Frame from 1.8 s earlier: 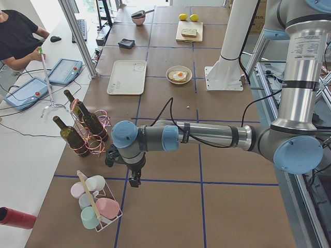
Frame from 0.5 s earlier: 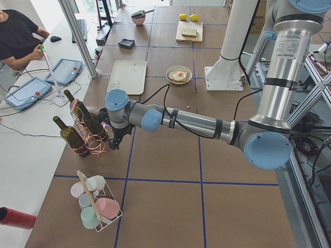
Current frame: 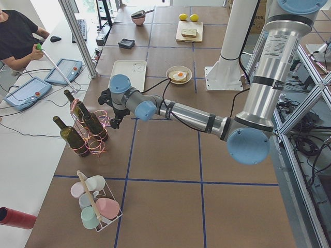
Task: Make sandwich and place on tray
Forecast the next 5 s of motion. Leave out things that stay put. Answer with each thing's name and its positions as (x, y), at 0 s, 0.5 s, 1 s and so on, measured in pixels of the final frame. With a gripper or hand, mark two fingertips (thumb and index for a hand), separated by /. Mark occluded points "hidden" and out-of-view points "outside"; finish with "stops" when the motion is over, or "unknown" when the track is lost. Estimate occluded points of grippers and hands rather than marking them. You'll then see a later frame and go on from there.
human hand: (36, 45)/(42, 51) (35, 45)/(42, 51) (35, 44)/(42, 51) (33, 44)/(41, 51) (30, 45)/(39, 50) (29, 45)/(38, 50) (30, 45)/(38, 50) (32, 44)/(39, 50) stops
robot's left gripper: (118, 128)/(128, 116) (128, 112)/(134, 99) (138, 102)/(142, 90) (142, 97)/(145, 85) stops
robot's right gripper: (165, 6)/(164, 4) (169, 10)/(169, 7) (176, 17)/(177, 14) (183, 27)/(183, 23) (187, 32)/(188, 29) (190, 33)/(190, 29) (191, 34)/(191, 31) stops

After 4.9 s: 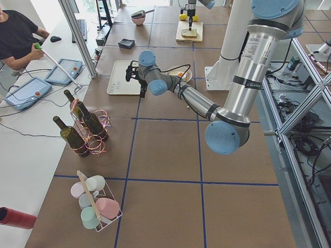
plain bread slice: (189, 34) (183, 31) (177, 28) (175, 34) (175, 48) (176, 61) (176, 69) (177, 71) (178, 73) stops
robot's left gripper: (143, 97)/(146, 84) (143, 97)/(145, 84) (143, 97)/(145, 84) (143, 97)/(145, 85) (143, 98)/(145, 86) (143, 99)/(145, 86) (143, 99)/(145, 87) (142, 99)/(145, 87) (143, 97)/(145, 85) (152, 92)/(153, 80) (165, 88)/(165, 79)
robot's right gripper: (191, 33)/(191, 33) (189, 30)/(189, 30) (182, 25)/(182, 25) (169, 29)/(169, 29) (165, 43)/(165, 43) (174, 60)/(174, 60) (180, 68)/(180, 68) (180, 71)/(180, 71) (176, 67)/(178, 66) (168, 55)/(171, 52) (164, 46)/(165, 40)

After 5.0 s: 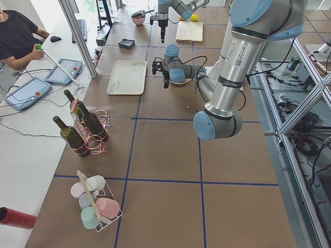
plain bread slice: (178, 74) (178, 74) (178, 74) (178, 74) (178, 74) (177, 72) (172, 66) (155, 64) (145, 67) (135, 71) (125, 74)
round plate with egg on toast: (179, 75) (179, 75) (179, 75) (179, 75) (179, 75) (178, 73) (173, 67) (156, 65) (146, 68) (136, 71) (126, 75)
human hand: (36, 45)/(43, 51) (36, 45)/(43, 51) (36, 45)/(43, 51) (36, 45)/(43, 51) (35, 45)/(43, 51) (34, 45)/(42, 51) (30, 44)/(39, 51) (29, 45)/(38, 51) (30, 45)/(39, 50) (32, 45)/(40, 50) (34, 44)/(42, 50)
robot's left gripper: (165, 88)/(166, 79) (175, 86)/(175, 80) (178, 86)/(178, 81) (178, 86)/(178, 83) (180, 86)/(180, 84) (179, 82)/(179, 82) (174, 76)/(174, 76) (161, 74)/(161, 74) (148, 71)/(147, 71) (140, 77)/(140, 76) (135, 81)/(135, 81)
robot's right gripper: (164, 45)/(164, 39) (161, 35)/(161, 30) (161, 33)/(160, 28) (160, 32)/(160, 27) (160, 31)/(160, 26) (160, 29)/(160, 24) (160, 24)/(158, 19) (161, 18)/(159, 13) (163, 13)/(162, 9) stops

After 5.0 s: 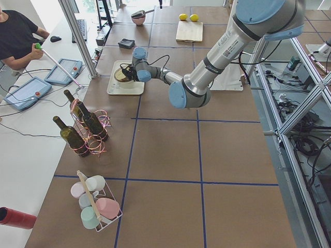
robot's left gripper: (135, 81)/(135, 81) (136, 83)/(134, 80) (141, 88)/(135, 78) (138, 91)/(138, 80) (127, 111)/(133, 100) (121, 130)/(129, 118) (126, 151)/(132, 137) (131, 167)/(137, 151) (144, 177)/(149, 159) (147, 176)/(151, 158) (147, 176)/(151, 157)

